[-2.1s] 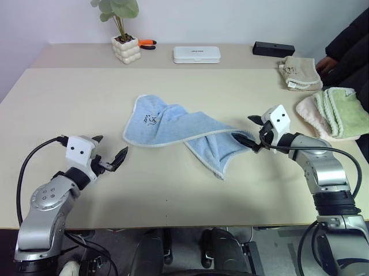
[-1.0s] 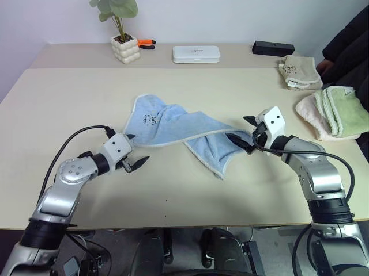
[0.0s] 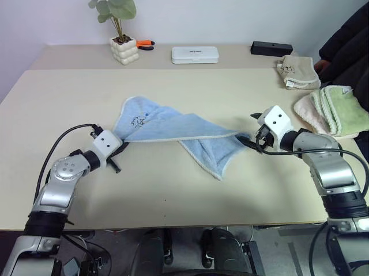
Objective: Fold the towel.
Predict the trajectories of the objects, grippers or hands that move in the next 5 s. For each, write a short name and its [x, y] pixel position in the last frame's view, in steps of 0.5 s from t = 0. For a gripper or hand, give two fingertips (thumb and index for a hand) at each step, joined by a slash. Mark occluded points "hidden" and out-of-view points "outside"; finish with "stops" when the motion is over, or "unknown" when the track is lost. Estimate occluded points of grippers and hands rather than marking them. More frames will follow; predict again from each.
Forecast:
light blue towel: [181, 132] [178, 133] [173, 116] [157, 66] [160, 141] [162, 145] [161, 141] [161, 139] [161, 138] stops
left gripper: [127, 141]/[130, 142] [122, 144]/[125, 145] [106, 118]/[108, 119] [66, 50]/[69, 52] [90, 166]/[93, 168] [91, 152]/[93, 154] [100, 131]/[104, 135] [90, 125]/[101, 132] [67, 118]/[89, 126] [124, 133]/[141, 149] [150, 147]/[164, 166]
right gripper: [250, 115]/[234, 135] [244, 118]/[235, 134] [242, 99]/[241, 103] [253, 35]/[252, 40] [245, 138]/[244, 142] [239, 129]/[238, 134] [229, 120]/[228, 125] [232, 117]/[229, 126] [236, 118]/[231, 132] [229, 145]/[229, 151] [223, 141]/[224, 145]
human hand: [318, 73]/[314, 70] [317, 73]/[313, 70] [319, 74]/[315, 70] outside [312, 70]/[308, 66] [310, 70]/[306, 66] [309, 68]/[305, 64] [309, 68]/[305, 64] [310, 67]/[306, 64] [311, 70]/[307, 66] [312, 72]/[308, 67]

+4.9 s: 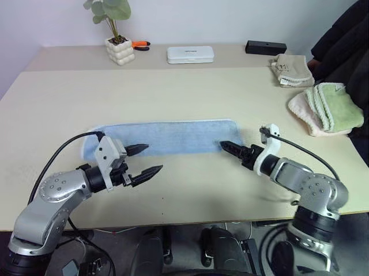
light blue towel: [163, 137] [164, 137] [193, 137] [175, 141] [175, 142] [175, 142] [175, 143] [174, 140] [172, 142] stops
left gripper: [149, 145]/[164, 165] [151, 152]/[165, 171] [154, 154]/[167, 173] [153, 154]/[168, 173] [154, 154]/[168, 173] [144, 153]/[160, 171] [133, 153]/[149, 168] [134, 152]/[149, 168] [133, 153]/[149, 168] [129, 158]/[147, 170] [126, 163]/[144, 172]
right gripper: [220, 141]/[221, 146] [236, 139]/[236, 142] [254, 118]/[257, 122] [206, 142]/[204, 146] [207, 136]/[198, 159] [205, 144]/[198, 161] [196, 153]/[195, 160] [204, 128]/[202, 133] [191, 135]/[189, 139] [188, 142]/[186, 145] [184, 150]/[182, 151]

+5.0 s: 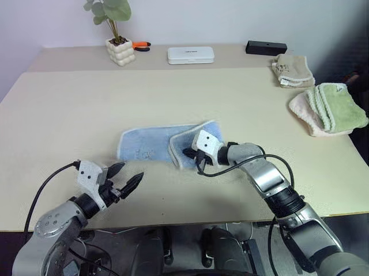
light blue towel: [172, 144] [168, 143] [163, 143] [163, 140] [165, 142] [164, 143] [164, 143] [165, 142] [171, 132] [178, 123] [269, 104]
left gripper: [126, 163]/[144, 172] [123, 153]/[135, 159] [120, 141]/[124, 143] [151, 132]/[154, 134] [169, 144]/[180, 153] [146, 125]/[159, 135] [143, 131]/[149, 135] [139, 138]/[146, 141] [133, 141]/[140, 145] [127, 145]/[133, 150] [146, 136]/[152, 140]
right gripper: [184, 150]/[182, 151] [185, 136]/[180, 148] [186, 121]/[179, 146] [199, 119]/[189, 143] [207, 120]/[195, 142] [204, 121]/[196, 134] [175, 128]/[173, 132] [183, 135]/[178, 143] [185, 125]/[183, 131] [188, 116]/[189, 120] [280, 103]/[276, 109]
human hand: outside outside outside outside outside outside outside [345, 82]/[340, 80] [341, 73]/[336, 72] [337, 64]/[333, 64] [325, 64]/[321, 63]

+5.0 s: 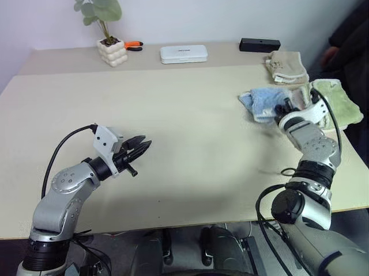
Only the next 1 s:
light blue towel: [269, 104] [271, 111] [269, 112]
left gripper: [146, 136]/[152, 140] [150, 140]/[156, 144] [116, 136]/[123, 138]
right gripper: [280, 103]/[276, 109] [280, 112]/[276, 116] [276, 90]/[253, 98]

